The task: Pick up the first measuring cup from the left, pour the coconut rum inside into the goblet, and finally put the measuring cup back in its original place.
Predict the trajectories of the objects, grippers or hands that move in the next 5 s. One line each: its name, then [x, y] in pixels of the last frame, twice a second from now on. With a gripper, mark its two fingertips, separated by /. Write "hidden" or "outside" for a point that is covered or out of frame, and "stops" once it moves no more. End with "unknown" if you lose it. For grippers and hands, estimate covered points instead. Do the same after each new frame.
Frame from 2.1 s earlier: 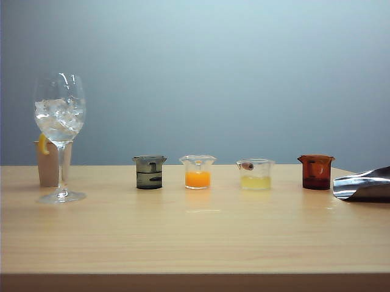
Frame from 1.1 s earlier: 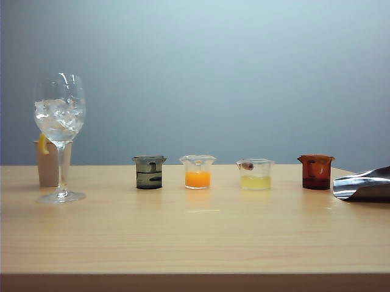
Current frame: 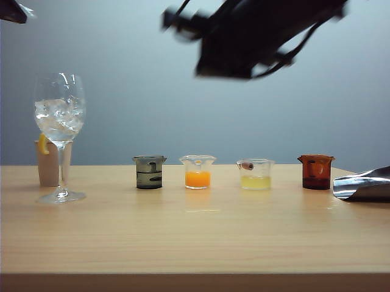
smoky gray measuring cup: [149, 172] [149, 172] [149, 172] [149, 172] [149, 172] [149, 172] [149, 172] [149, 172] [147, 165] [135, 103] [117, 53]
robot's left gripper: [22, 19]/[22, 19] [29, 32]/[29, 32] [23, 45]/[23, 45] [14, 63]/[14, 63] [14, 64]/[14, 64] [13, 65]/[13, 65] [11, 69]/[11, 69] [6, 75]/[6, 75] outside outside [7, 30]/[7, 30]
robot's right gripper: [195, 74]/[198, 75] [143, 144]/[146, 144] [111, 154]/[156, 157] [126, 167]/[170, 170] [123, 173]/[166, 177] [133, 179]/[175, 181] [129, 173]/[169, 177] [137, 181]/[169, 183] [134, 181]/[157, 180] [119, 112]/[142, 114] [97, 57]/[121, 63]

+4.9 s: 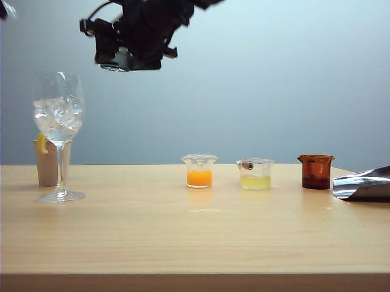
smoky gray measuring cup: [118, 54] [111, 52] [102, 48] [99, 61] [98, 64] [92, 62] [92, 61] [89, 61] [88, 57] [88, 54] [86, 51]
robot's left gripper: [7, 19]/[7, 19] [5, 46]/[5, 46] [24, 75]/[24, 75] [25, 82]/[25, 82] stops
robot's right gripper: [98, 60]/[122, 67] [96, 54]/[119, 60] [86, 56]/[109, 57] [86, 73]/[107, 72] [85, 78]/[106, 74] [85, 80]/[102, 71] [88, 82]/[103, 69] [87, 83]/[100, 67] [89, 79]/[99, 62] [89, 77]/[98, 59] [90, 75]/[97, 55]

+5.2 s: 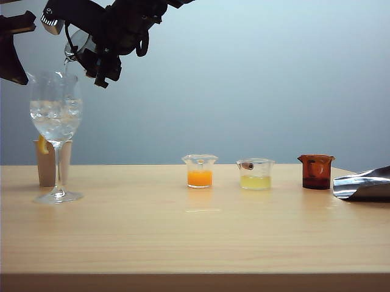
smoky gray measuring cup: [86, 49] [85, 48] [83, 43] [81, 40] [81, 40] [82, 41] [81, 40] [77, 39] [76, 41] [77, 44] [79, 47]
robot's left gripper: [25, 82]/[25, 82] [25, 82]/[25, 82] [26, 82]/[26, 82] [29, 92]/[29, 92] [29, 92]/[29, 92] [29, 92]/[29, 92] [31, 78]/[31, 78] [37, 27]/[37, 27] stops
robot's right gripper: [90, 73]/[97, 53] [90, 71]/[95, 50] [88, 69]/[93, 47] [85, 63]/[91, 41] [86, 63]/[91, 41] [87, 63]/[92, 41] [89, 64]/[94, 42] [85, 63]/[89, 40] [85, 63]/[87, 40] [86, 67]/[85, 43] [89, 69]/[86, 45]

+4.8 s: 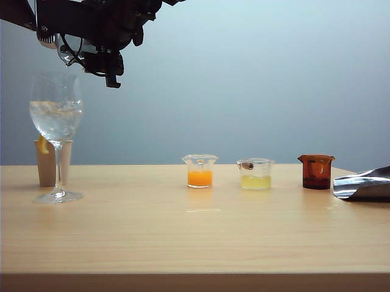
smoky gray measuring cup: [77, 47] [80, 47] [78, 43] [75, 41] [91, 49] [134, 79] [137, 132] [139, 160] [146, 169] [141, 172] [135, 173]
robot's right gripper: [88, 68]/[86, 44] [90, 69]/[86, 44] [88, 63]/[85, 38] [83, 59]/[78, 34] [97, 59]/[101, 37] [137, 79]/[158, 75] [126, 143]/[150, 146] [131, 170]/[154, 170] [133, 177]/[156, 178] [134, 180]/[156, 180] [119, 182]/[160, 182]

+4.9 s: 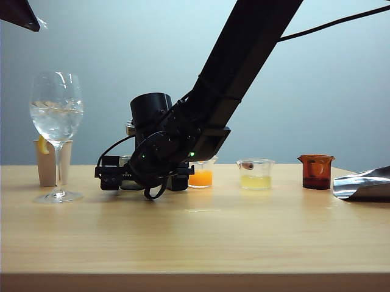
robot's left gripper: [37, 28]/[37, 28] [37, 28]/[37, 28] [37, 28]/[37, 28] [37, 28]/[37, 28] [37, 28]/[37, 28] [37, 28]/[37, 28] outside outside outside outside outside
robot's right gripper: [118, 181]/[161, 182] [119, 173]/[161, 174] [117, 183]/[160, 183] [116, 168]/[160, 173] [160, 141]/[161, 141] [183, 31]/[186, 32] outside outside outside outside outside

